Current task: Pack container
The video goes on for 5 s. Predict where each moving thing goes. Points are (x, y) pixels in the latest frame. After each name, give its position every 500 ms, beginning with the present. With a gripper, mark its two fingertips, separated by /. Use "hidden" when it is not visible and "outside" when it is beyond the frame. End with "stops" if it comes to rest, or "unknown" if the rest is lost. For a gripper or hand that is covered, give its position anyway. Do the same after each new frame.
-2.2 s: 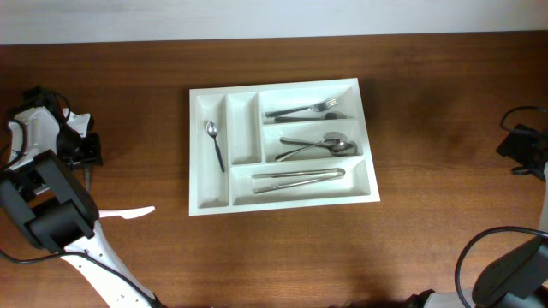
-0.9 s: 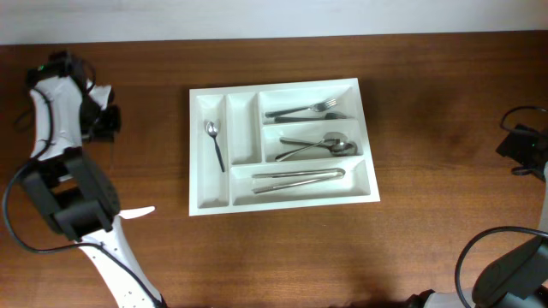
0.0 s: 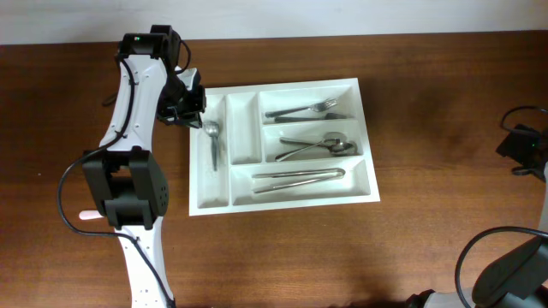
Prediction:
robot's left gripper: (201, 126)/(203, 126) (181, 123)/(210, 117) (94, 154)/(123, 124) (62, 169)/(86, 127) (88, 225)/(87, 185) (99, 228)/(93, 190) (98, 228)/(98, 189) (106, 238)/(107, 200) (104, 236)/(106, 202) (104, 227)/(105, 220) (104, 217)/(104, 213)

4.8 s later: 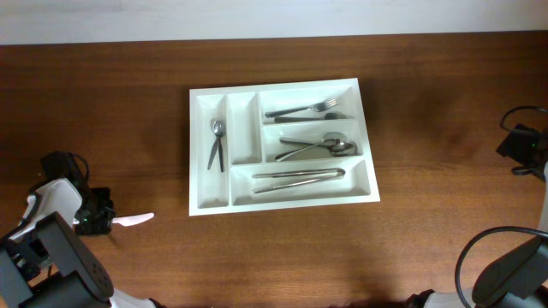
white plastic knife: (117, 221) (143, 178) (211, 108) (224, 122) (237, 131) (250, 133) stops
robot's left gripper: (103, 224)/(104, 220) (107, 159)/(108, 156) (209, 101)/(212, 99) (229, 111)/(233, 111) (229, 113)/(235, 113) (209, 108)/(247, 104) (142, 97)/(192, 91) (101, 201)/(160, 187) (112, 232)/(160, 212) (136, 261)/(177, 237) (122, 227)/(162, 201)

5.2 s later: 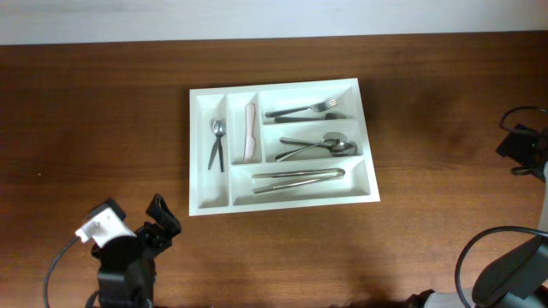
robot's left gripper: (121, 222)/(159, 197) (115, 202)/(163, 190) (130, 189)/(180, 188) (140, 196)/(187, 196) stops
robot's right gripper: (514, 150)/outside (514, 150)/outside (514, 150)/outside (514, 150)/outside (514, 150)/outside (514, 150)/outside (516, 147)/outside (459, 119)/(511, 134) (437, 164)/(497, 164) (443, 182)/(506, 177) (428, 192)/(488, 181)

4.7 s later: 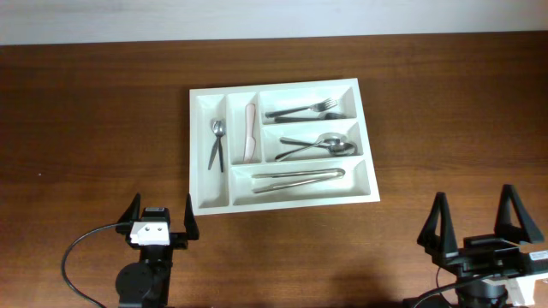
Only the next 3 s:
robot's right gripper: (442, 191)/(505, 184) (414, 186)/(471, 176) (392, 181)/(441, 178) (388, 184)/(434, 183) (385, 187)/(429, 187) stops

